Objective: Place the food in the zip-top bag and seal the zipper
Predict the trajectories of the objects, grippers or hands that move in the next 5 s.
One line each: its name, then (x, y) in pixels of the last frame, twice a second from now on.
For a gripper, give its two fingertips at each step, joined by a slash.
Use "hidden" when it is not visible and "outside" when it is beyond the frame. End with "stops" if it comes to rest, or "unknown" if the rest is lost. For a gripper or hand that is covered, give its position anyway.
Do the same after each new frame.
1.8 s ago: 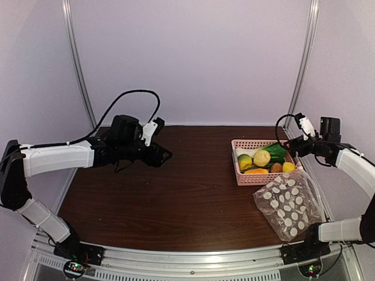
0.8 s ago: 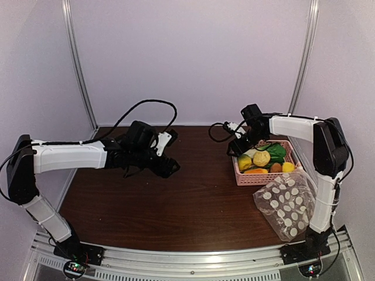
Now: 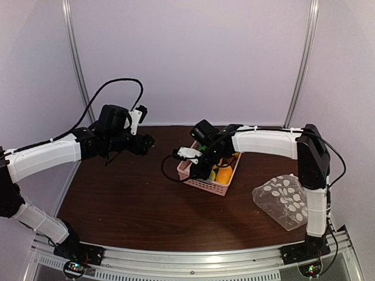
pink plastic basket: (210, 166) (183, 167) stops
clear polka-dot zip-top bag: (288, 201) (288, 201) (288, 201) (288, 201) (291, 185) (297, 142) (285, 150) (272, 160) (263, 166) (261, 163) (256, 156)
pale yellow cabbage: (211, 164) (184, 166) stops
green-yellow round fruit: (206, 176) (181, 182) stops
green and white bok choy: (199, 158) (173, 161) stops
orange mango: (224, 175) (199, 178) stops
brown potato: (229, 160) (199, 162) stops
yellow lemon: (231, 152) hidden (198, 151) stops
dark green cucumber: (217, 168) (191, 170) stops
robot's left gripper: (137, 135)/(154, 142) (127, 130)/(145, 135) (133, 133)/(149, 139) (149, 137)/(162, 145) (158, 144)/(170, 152) (160, 144)/(172, 153) (159, 144)/(171, 152) (160, 146)/(172, 155) (160, 146)/(172, 155) (162, 147)/(173, 154) (175, 155)/(189, 162)
robot's right gripper: (192, 177)/(193, 175) (167, 184)/(171, 169) (260, 142)/(270, 133) (309, 183)/(321, 177) (307, 192)/(308, 192) (304, 140)/(304, 140) (265, 190)/(267, 182) (268, 185)/(271, 172) (274, 189)/(277, 177) (274, 179)/(274, 178) (265, 156)/(265, 156)

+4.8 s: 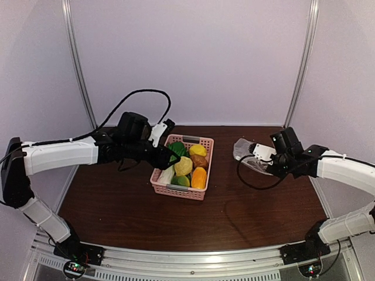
clear polka-dot zip-top bag: (258, 158) (255, 154) (252, 152) (250, 151) (243, 149) (238, 144) (239, 140) (244, 142) (246, 145) (249, 146) (250, 146)
pale yellow cabbage: (183, 166) (183, 166) (186, 160) (189, 153) (216, 137) (230, 141) (236, 140) (240, 139) (247, 151) (249, 166) (250, 169)
robot's left gripper: (169, 152)/(180, 160) (174, 165)/(189, 170) (178, 162)/(192, 166) (181, 158)/(192, 161) (210, 137)/(219, 141) (228, 147)/(235, 148) (224, 147)/(233, 144) (232, 132)/(241, 128) (228, 128)/(245, 126) (181, 140)/(199, 145) (172, 173)/(190, 180)
robot's right gripper: (271, 159)/(271, 159) (263, 156)/(263, 156) (261, 152)/(261, 152) (259, 153)/(259, 153) (247, 145)/(247, 145) (242, 141)/(242, 141) (245, 135)/(245, 135) (242, 143)/(242, 143) (259, 128)/(259, 128) (262, 137)/(262, 137) (262, 136)/(262, 136)

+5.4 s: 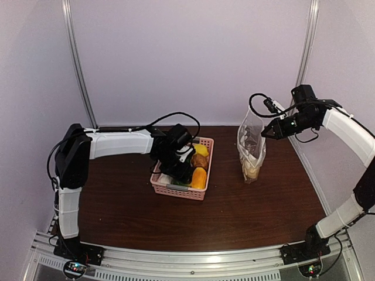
clear polka-dot zip-top bag: (251, 146) (250, 146) (249, 146) (247, 146) (252, 142) (257, 139) (257, 142) (257, 146) (256, 146) (256, 146) (254, 148)
pale yellow cabbage: (251, 172) (250, 171) (250, 170) (251, 169) (255, 166) (260, 163) (264, 164) (265, 167) (265, 168) (264, 169) (262, 171)
green-yellow round fruit: (182, 181) (206, 163) (230, 146) (250, 131) (253, 138) (256, 146) (258, 148) (257, 152) (257, 153) (256, 154) (255, 156)
green and white bok choy: (172, 161) (172, 161) (172, 161) (172, 161) (172, 161) (172, 161) (172, 161) (172, 161) (177, 141) (181, 120) (205, 109)
robot's left gripper: (177, 176)/(190, 182) (183, 159)/(194, 164) (228, 119)/(236, 121) (242, 128)/(250, 128) (239, 134)/(255, 135) (214, 98)/(232, 102) (173, 150)/(191, 155) (167, 147)/(184, 152) (174, 151)/(182, 154) (174, 123)/(177, 124) (190, 106)/(190, 106)
robot's right gripper: (263, 135)/(263, 135) (264, 137)/(264, 137) (263, 134)/(263, 134) (260, 130)/(260, 130) (260, 129)/(260, 129) (272, 123)/(272, 123) (264, 140)/(264, 140) (262, 139)/(262, 139) (262, 139)/(262, 139) (264, 138)/(264, 138) (264, 134)/(264, 134)

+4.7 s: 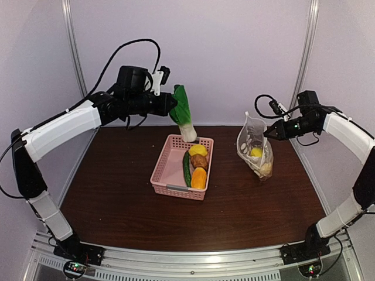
clear polka-dot zip-top bag: (255, 146) (253, 149) (250, 151) (246, 153) (248, 161) (248, 167) (238, 166) (252, 161) (252, 159) (251, 157) (253, 149)
pale yellow cabbage: (264, 169) (260, 171) (256, 173) (252, 175) (262, 182) (264, 186) (241, 192) (267, 179) (266, 177) (262, 176) (260, 170)
green-yellow round fruit: (256, 154) (254, 156) (250, 158) (246, 161) (254, 170) (257, 175) (242, 178) (261, 169) (260, 168) (255, 167) (255, 164)
green and white bok choy: (183, 113) (216, 107) (235, 114) (242, 130) (243, 155) (244, 164) (237, 161) (249, 155) (249, 153) (248, 151) (251, 145)
robot's left gripper: (177, 104)/(177, 104) (204, 102)/(204, 102) (225, 105)/(226, 105) (233, 122)/(233, 122) (239, 144)/(239, 144) (240, 146)/(247, 145) (231, 127)/(246, 125) (221, 134)/(235, 135) (229, 157)/(238, 157) (234, 152)/(234, 152) (238, 139)/(238, 139)
robot's right gripper: (265, 135)/(265, 135) (262, 135)/(263, 135) (261, 136)/(262, 136) (259, 134)/(259, 134) (253, 135)/(253, 135) (248, 141)/(248, 140) (263, 134)/(263, 134) (257, 135)/(257, 135) (255, 135)/(255, 135) (259, 131)/(259, 131) (271, 124)/(271, 124)

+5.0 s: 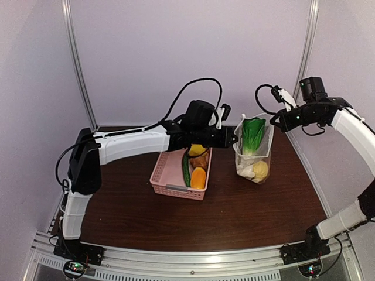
clear polka-dot zip-top bag: (254, 149) (253, 153) (250, 155) (250, 155) (251, 155) (250, 155) (252, 154) (251, 156) (257, 157) stops
pale yellow cabbage: (260, 170) (259, 172) (258, 172) (259, 172) (259, 173) (259, 172) (262, 172) (262, 175) (270, 174) (264, 174) (267, 174)
green-yellow round fruit: (255, 163) (254, 165) (254, 165) (254, 165) (254, 166) (254, 166) (257, 165) (257, 167) (264, 166) hidden hidden
green and white bok choy: (251, 145) (250, 150) (246, 150) (245, 151) (246, 152) (246, 152) (248, 150) (248, 152) (252, 152) stops
orange mango: (198, 178) (198, 178) (198, 178) (198, 178) (195, 174) (191, 168) (206, 143) (248, 143) (244, 155) (241, 164) (244, 168)
robot's left gripper: (237, 140)/(238, 140) (222, 142)/(237, 144) (182, 154)/(199, 158) (188, 169)/(202, 172) (193, 174)/(205, 176) (190, 167)/(200, 168) (209, 119)/(218, 122) (244, 130)/(252, 134) (238, 140)/(252, 146) (225, 121)/(242, 123) (229, 157)/(240, 158)
robot's right gripper: (272, 122)/(272, 122) (266, 135)/(266, 135) (259, 136)/(259, 136) (258, 139)/(258, 139) (258, 140)/(258, 140) (258, 140)/(258, 140) (263, 131)/(263, 131) (260, 129)/(260, 129) (260, 126)/(260, 126) (260, 131)/(260, 131) (261, 130)/(262, 130)

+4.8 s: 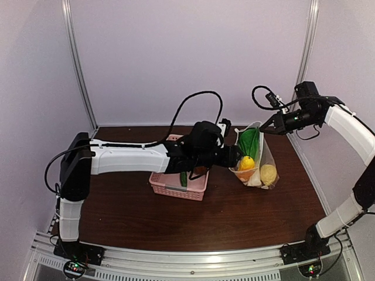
clear polka-dot zip-top bag: (254, 157) (253, 157) (246, 148) (263, 140) (266, 161) (267, 166) (267, 166) (267, 166) (267, 166) (264, 166) (258, 165)
pale yellow cabbage: (268, 174) (267, 173) (224, 165) (275, 155) (282, 158) (282, 158) (282, 158) (282, 158) (282, 158) (280, 164) (275, 175)
green and white bok choy: (251, 153) (250, 153) (244, 145) (263, 135) (263, 158) (262, 163) (262, 163) (263, 163) (263, 163) (261, 162) (256, 159)
orange mango: (246, 168) (242, 169) (248, 159) (257, 150) (263, 176) (266, 181) (266, 181) (266, 181) (266, 181) (259, 180) (246, 178)
brown potato: (199, 164) (199, 164) (199, 164) (199, 164) (199, 164) (199, 164) (199, 164) (199, 164) (192, 150) (207, 147) (240, 156)
robot's left gripper: (228, 152)/(242, 154) (229, 162)/(230, 162) (248, 144)/(248, 144) (235, 136)/(245, 137) (205, 143)/(222, 146) (175, 149)/(193, 153) (184, 157)/(201, 159) (194, 162)/(207, 162) (186, 152)/(199, 152) (215, 136)/(225, 139) (244, 155)/(255, 158)
robot's right gripper: (261, 130)/(261, 130) (263, 131)/(263, 131) (274, 129)/(274, 129) (280, 120)/(280, 120) (260, 144)/(260, 144) (262, 151)/(262, 151) (262, 150)/(262, 150) (262, 151)/(262, 151) (263, 151)/(263, 151) (264, 139)/(264, 139) (261, 139)/(262, 139)

